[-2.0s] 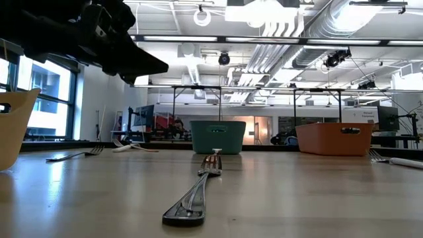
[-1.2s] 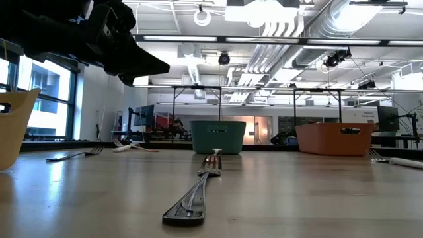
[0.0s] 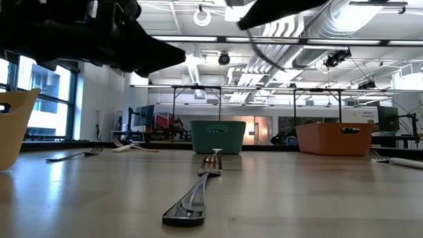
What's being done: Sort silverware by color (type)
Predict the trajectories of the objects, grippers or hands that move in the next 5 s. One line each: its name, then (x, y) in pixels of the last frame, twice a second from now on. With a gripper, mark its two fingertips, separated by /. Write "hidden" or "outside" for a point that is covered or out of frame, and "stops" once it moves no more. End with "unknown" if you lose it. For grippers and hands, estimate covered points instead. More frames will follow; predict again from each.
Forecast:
black fork: (256, 42) (231, 41) (214, 39) (212, 37) (208, 37) (189, 35) hidden hidden hidden hidden hidden
robot's left gripper: (186, 57)/(185, 53) (190, 24)/(184, 16) outside outside outside outside outside outside outside outside (1, 45)/outside
robot's right gripper: (243, 26)/(243, 26) (212, 18)/(212, 18) (207, 25)/(207, 25) (206, 22)/(206, 22) (206, 20)/(206, 20) (221, 43)/(221, 44) (240, 65)/(240, 65) (243, 70)/(243, 70) stops

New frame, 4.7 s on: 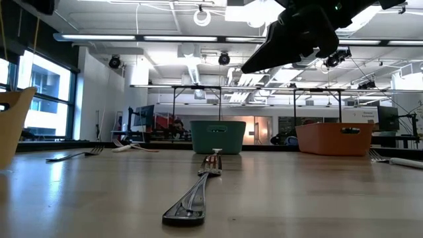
orange-handled fork: (135, 147) (135, 147) (135, 147) (135, 147) (135, 147) (135, 147) (135, 147) (136, 147) (140, 145) (152, 126) (168, 98)
robot's left gripper: outside (79, 52)/(78, 50) (148, 95)/(148, 95) (156, 107)/(156, 107) (142, 135)/(139, 136) (139, 143)/(136, 145) (141, 145)/(138, 147) (139, 148)/(137, 150) (137, 147)/(137, 147) (147, 127)/(147, 127) (164, 95)/(164, 95)
robot's right gripper: (244, 71)/(244, 71) (238, 52)/(238, 52) (249, 62)/(249, 62) (254, 51)/(254, 51) (249, 58)/(249, 58) (249, 60)/(249, 60) stops

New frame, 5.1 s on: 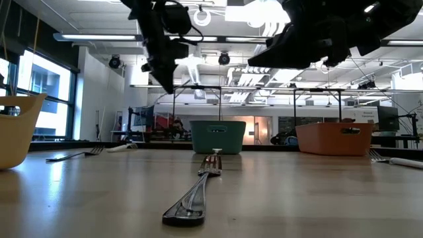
orange-handled fork: (172, 92) (198, 92) (209, 103) (213, 111) hidden hidden hidden hidden hidden hidden hidden
robot's left gripper: (171, 93)/(171, 93) (202, 90)/(202, 90) (213, 97)/(213, 97) (213, 113)/(214, 112) (215, 102)/(218, 101) (224, 88)/(224, 88) (194, 61)/(194, 61) (176, 59)/(176, 59) (176, 61)/(176, 61) (176, 67)/(176, 67) (173, 77)/(173, 77)
robot's right gripper: (250, 63)/(250, 63) (256, 76)/(256, 76) (259, 80)/(259, 80) (260, 82)/(260, 82) (262, 87)/(262, 87) (275, 99)/(275, 99) (260, 129)/(260, 129) (241, 129)/(241, 129) (249, 99)/(249, 99) (269, 95)/(269, 95) (268, 94)/(268, 94)

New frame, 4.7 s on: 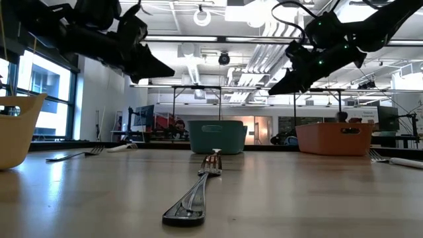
robot's left gripper: (175, 73)/(175, 73) (173, 79)/(173, 79) (171, 100)/(171, 100) (172, 101)/(172, 101) (170, 105)/(170, 105) stops
robot's right gripper: (268, 94)/(268, 94) (268, 93)/(268, 93) (258, 84)/(258, 84) (228, 95)/(228, 95) (221, 125)/(218, 125) (215, 130)/(211, 129) (218, 145)/(214, 143) (221, 147)/(217, 145) (221, 140)/(217, 139) (225, 150)/(220, 148) (222, 147)/(221, 147)

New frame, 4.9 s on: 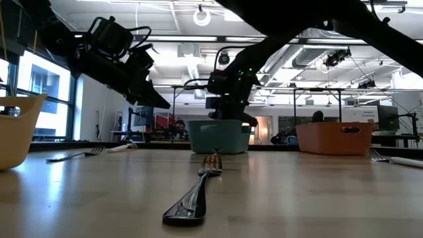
orange-handled fork: hidden hidden (234, 109) (282, 101) (315, 102) hidden hidden hidden hidden hidden hidden
robot's left gripper: (170, 106)/(170, 106) (170, 107)/(170, 107) (170, 107)/(170, 107) (169, 108)/(169, 108) (170, 105)/(170, 105) (172, 103)/(172, 103) (172, 102)/(172, 102) (172, 103)/(172, 103) (173, 104)/(173, 104) (164, 112)/(164, 112) (122, 127)/(126, 127)
robot's right gripper: (222, 147)/(221, 147) (219, 132)/(219, 132) (235, 105)/(235, 105) (280, 103)/(280, 103) (316, 104)/(316, 104) (317, 121)/(317, 121) (290, 104)/(292, 105) (261, 134)/(261, 134) (239, 122)/(239, 122) (244, 121)/(244, 121) (265, 92)/(265, 92)

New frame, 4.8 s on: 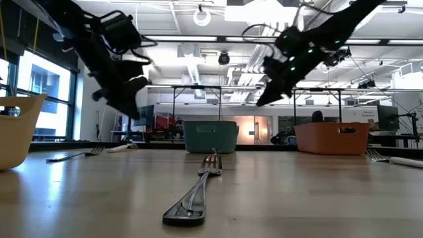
white-handled fork: (122, 147) (122, 147) (122, 147) (141, 130) (182, 94) hidden hidden hidden hidden hidden hidden
robot's left gripper: (138, 118)/(139, 118) (113, 138)/(121, 138) (118, 153)/(125, 153) (133, 132)/(135, 132) (194, 77)/(195, 76) (216, 119)/(218, 118) (210, 118)/(215, 115) (215, 91)/(215, 91) (197, 70)/(198, 69) (196, 71)/(196, 71) (195, 76)/(195, 76)
robot's right gripper: (257, 106)/(257, 106) (268, 76)/(268, 76) (266, 75)/(266, 75) (270, 81)/(270, 81) (269, 80)/(269, 80) (271, 85)/(271, 85) (271, 86)/(271, 86) (289, 79)/(289, 79) (268, 72)/(268, 72) (245, 114)/(240, 112) (228, 152)/(220, 147)

